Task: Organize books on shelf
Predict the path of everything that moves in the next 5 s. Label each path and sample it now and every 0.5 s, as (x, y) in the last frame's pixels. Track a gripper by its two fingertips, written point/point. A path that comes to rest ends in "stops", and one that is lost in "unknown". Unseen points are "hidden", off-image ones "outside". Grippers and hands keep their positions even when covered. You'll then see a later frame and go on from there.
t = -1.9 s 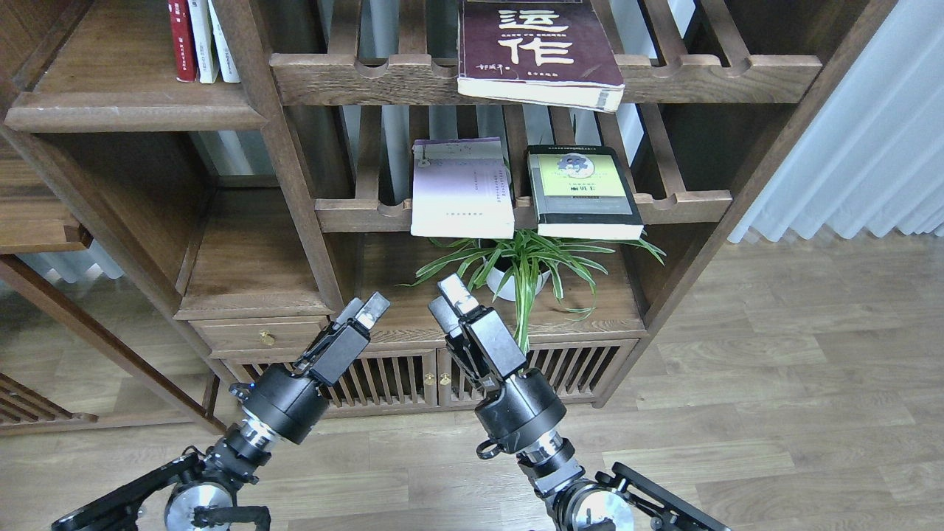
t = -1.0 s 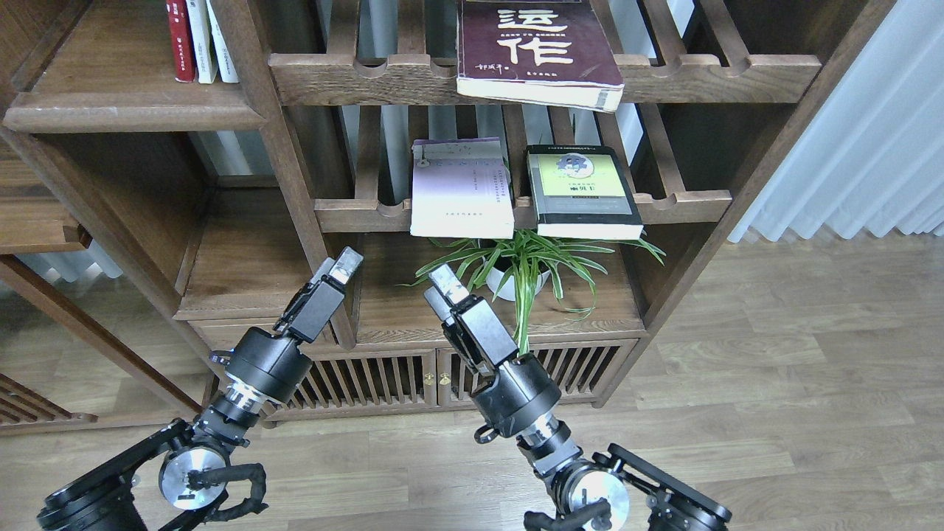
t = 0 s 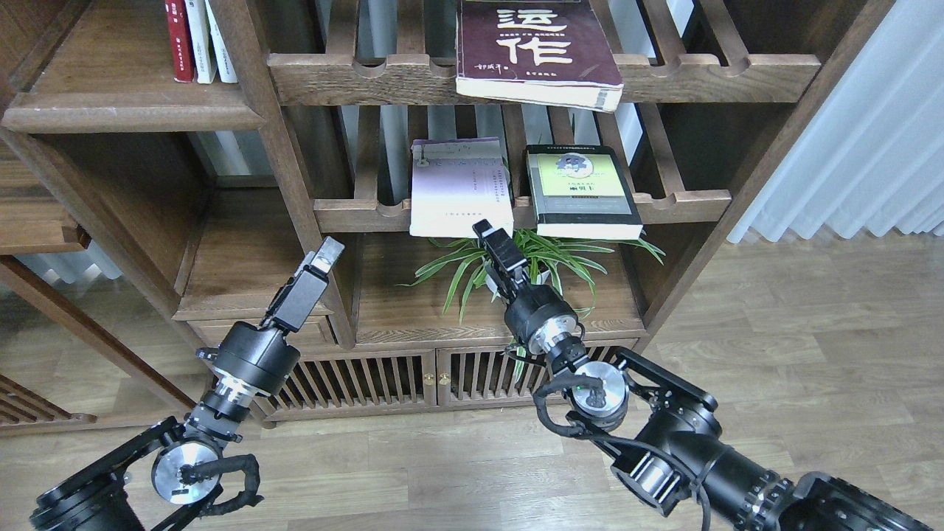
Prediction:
pale lavender book: (462, 187) (462, 187) (462, 187) (462, 187) (462, 185) (447, 180) (422, 181) (428, 221) (407, 252) (385, 271) (380, 279)
robot's left gripper: (302, 226)/(365, 268) (298, 211)/(362, 252) (299, 215)/(363, 255) (301, 216)/(364, 256) (301, 218)/(364, 257) (280, 209)/(348, 242) (258, 197)/(330, 225) (321, 219)/(380, 260) (336, 243)/(389, 289) (346, 250)/(397, 297) (367, 265)/(407, 309)
robot's right gripper: (515, 230)/(463, 260) (506, 227)/(459, 259) (519, 204)/(471, 233) (512, 210)/(473, 231) (498, 214)/(489, 218) (475, 187)/(473, 188) (448, 192)/(446, 194) (483, 247)/(481, 248) (466, 275)/(465, 277) (441, 292)/(439, 294) (436, 298)/(434, 300)

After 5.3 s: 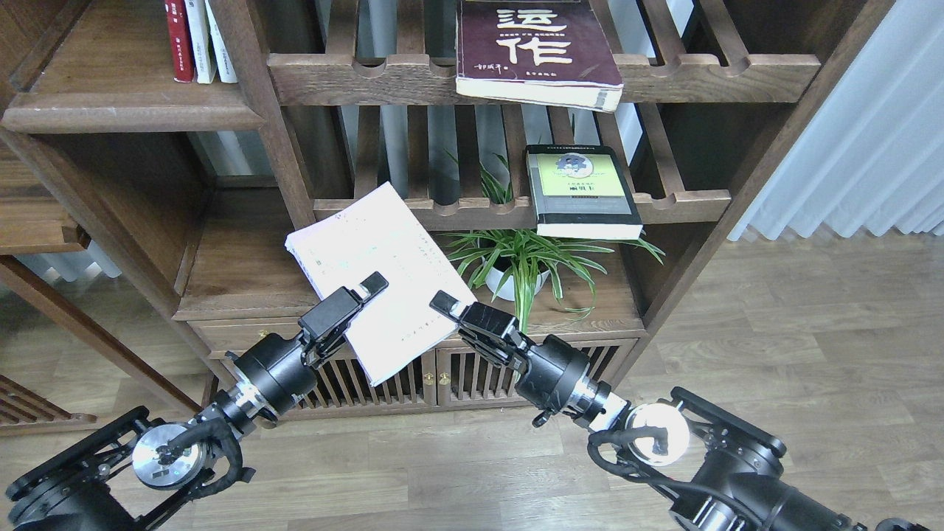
pale lavender book: (379, 282) (380, 285) (382, 288) (369, 286) (340, 289) (277, 241) (185, 212) (108, 169) (60, 101) (44, 12) (76, 7)
robot's left gripper: (376, 273)/(408, 309) (402, 294)/(412, 306) (404, 301)/(408, 306) (398, 298)/(400, 301) (358, 301)/(360, 303) (292, 263)/(292, 263) (222, 238)/(222, 239) (89, 165)/(89, 165) (55, 85)/(55, 85) outside outside
robot's right gripper: (434, 299)/(433, 301) (432, 304)/(431, 307) (432, 305)/(427, 311) (459, 276)/(417, 332) (495, 253)/(449, 303) (500, 251)/(454, 300) (500, 250)/(454, 300) (498, 252)/(453, 302) (490, 253)/(446, 305) stops

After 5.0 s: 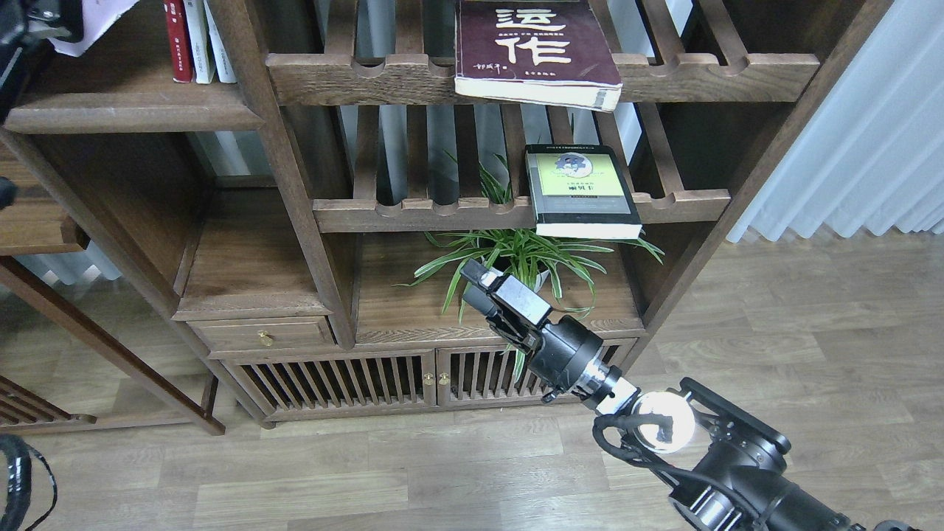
pale lavender book: (77, 7) (66, 5) (47, 6) (82, 6) (95, 9) (109, 17) (121, 25) (127, 30) (130, 31) stops
robot's left gripper: outside outside outside outside outside outside outside outside outside outside outside/(112, 40)
robot's right gripper: (488, 251)/(442, 302) (477, 252)/(432, 303) (470, 259)/(425, 311) (464, 260)/(418, 312) (466, 258)/(420, 309) (466, 256)/(420, 307) (468, 258)/(422, 309) (472, 265)/(427, 316) (473, 266)/(428, 317) (475, 263)/(429, 313) (497, 233)/(447, 278)

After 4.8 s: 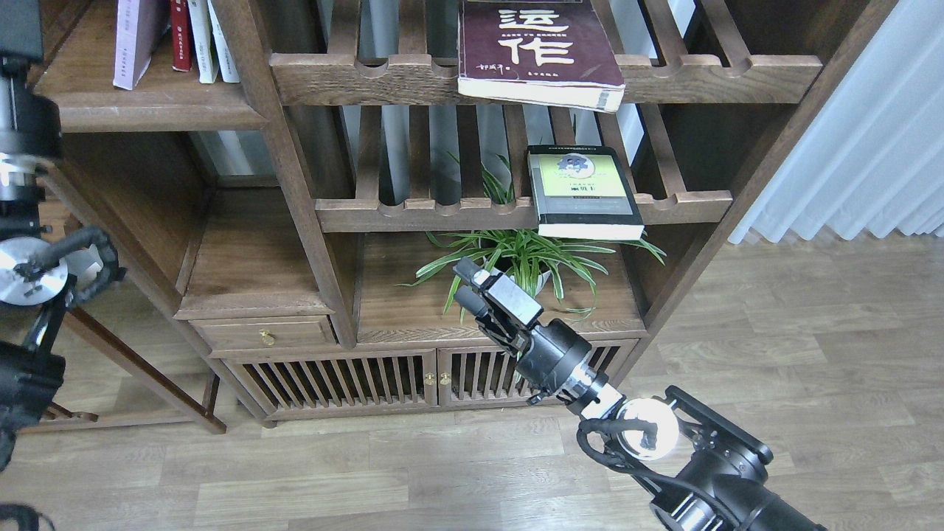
black and green book: (583, 190) (583, 190) (583, 190) (583, 190) (583, 190) (583, 182) (558, 181) (514, 217) (469, 247) (432, 271) (405, 293)
robot's left gripper: outside (79, 87)/(191, 104) (119, 121)/(222, 136) (184, 132)/(278, 155) (196, 131)/(289, 156) (199, 142)/(289, 166) (280, 175)/(355, 206) (331, 216)/(391, 260) (336, 254)/(392, 297) (362, 274)/(417, 314) (367, 269)/(417, 306)
robot's right gripper: (490, 243)/(440, 289) (535, 220)/(481, 255) (553, 233)/(499, 257) (600, 209)/(550, 222) (608, 204)/(573, 211) (594, 191)/(590, 192) (573, 189)/(570, 190) (522, 233)/(520, 235) (488, 256)/(486, 258) (455, 286)/(452, 288) (436, 298)/(433, 300)

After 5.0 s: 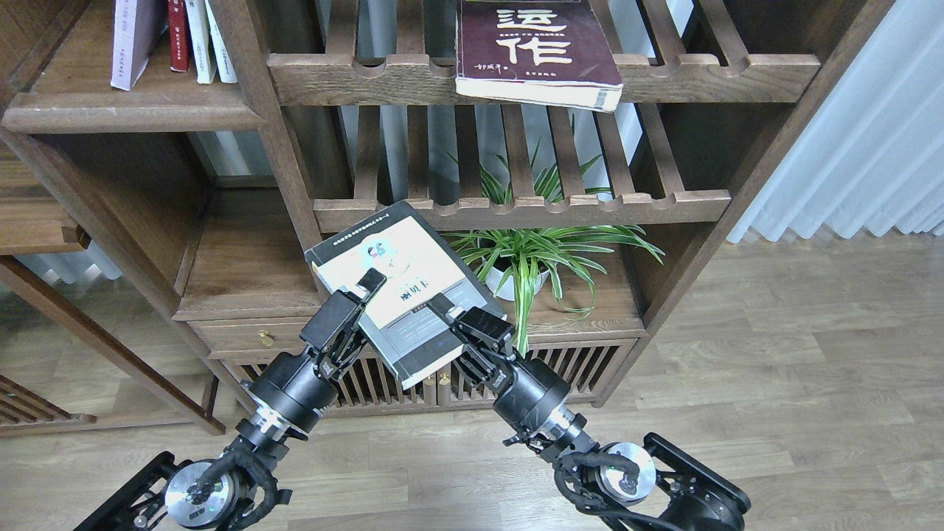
black and green book: (404, 294) (400, 299) (400, 288) (383, 293) (360, 299) (304, 292) (218, 204) (119, 127) (78, 46) hidden hidden
robot's left gripper: (367, 269)/(417, 306) (390, 277)/(408, 289) (405, 280)/(408, 281) (396, 282)/(399, 284) (369, 291)/(370, 291) (314, 288)/(314, 288) (228, 200)/(228, 200) (134, 122)/(134, 122) (72, 28)/(72, 28) outside outside
robot's right gripper: (436, 298)/(433, 300) (426, 308)/(423, 310) (426, 307)/(422, 310) (447, 293)/(410, 325) (501, 262)/(456, 292) (521, 255)/(475, 281) (519, 255)/(473, 283) (520, 253)/(474, 282) (520, 254)/(474, 284) (518, 249)/(473, 279) (507, 248)/(461, 279)

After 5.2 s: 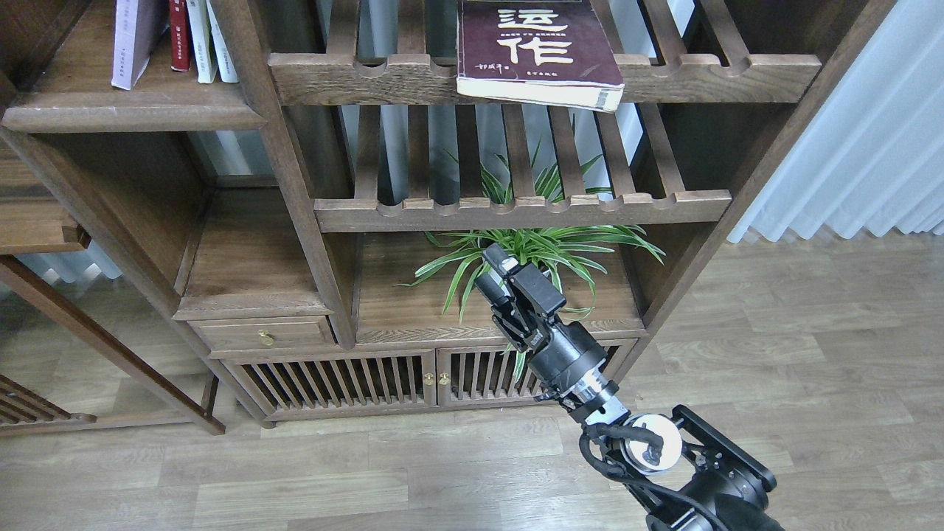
black and green book: hidden hidden hidden (44, 4) (54, 8) (71, 19) (89, 30) (98, 32) stops
robot's left gripper: outside outside outside outside outside outside outside outside outside outside/(173, 9) (176, 88)/(267, 110)
robot's right gripper: (506, 247)/(459, 278) (506, 247)/(459, 279) (503, 248)/(457, 280) (502, 245)/(455, 276) (506, 240)/(458, 271) (514, 235)/(467, 265) (515, 237)/(468, 266) (519, 215)/(469, 244) (529, 134)/(468, 161) (514, 115)/(455, 141) (539, 76)/(479, 98)

